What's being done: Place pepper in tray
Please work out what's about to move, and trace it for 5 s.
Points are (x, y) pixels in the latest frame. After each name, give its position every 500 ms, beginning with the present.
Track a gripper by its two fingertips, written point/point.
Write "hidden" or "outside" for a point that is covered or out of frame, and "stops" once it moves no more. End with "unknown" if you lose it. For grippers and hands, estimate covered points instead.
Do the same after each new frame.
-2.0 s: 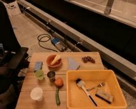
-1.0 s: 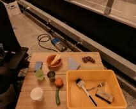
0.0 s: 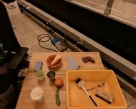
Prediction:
robot's right gripper: outside outside outside/(127, 71) (133, 93)/(118, 72) (131, 88)/(115, 68) (109, 80)/(93, 65) (97, 79)/(80, 66) (97, 79)/(80, 66) (85, 79)/(67, 72) (67, 82)/(49, 77) (61, 84)/(43, 78)

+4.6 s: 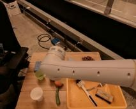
green pepper: (58, 96) (58, 96) (58, 96) (58, 96) (58, 96) (58, 96) (58, 96) (58, 96) (57, 97) (54, 96) (50, 92)
round orange fruit: (59, 82) (59, 82) (59, 82) (59, 82) (59, 82) (59, 82) hidden hidden hidden hidden (63, 87)
robot's right gripper: (63, 83)/(45, 78) (61, 84)/(43, 78) (60, 86)/(43, 81) (58, 89)/(42, 83) (57, 93)/(42, 86) (58, 93)/(42, 86) (63, 95)/(49, 89) (65, 98)/(52, 91) (60, 98)/(55, 95) (58, 96)/(57, 96) (48, 91)/(47, 91)

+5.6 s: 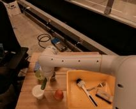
green pepper: (45, 82) (59, 73) (64, 71) (66, 70) (79, 71) (86, 76) (89, 79) (92, 78) (95, 78) (96, 79) (95, 80)
round orange fruit: (59, 94) (64, 91) (65, 91) stops
robot's right gripper: (46, 80)/(45, 80) (60, 71)/(59, 71) (66, 69)/(65, 68) (67, 69)/(66, 68) (81, 70)/(80, 69) (90, 77)/(90, 76) (91, 79)/(91, 78) (96, 79)/(95, 78) (98, 83)/(96, 74) (100, 87)/(97, 73) (100, 88)/(97, 73)

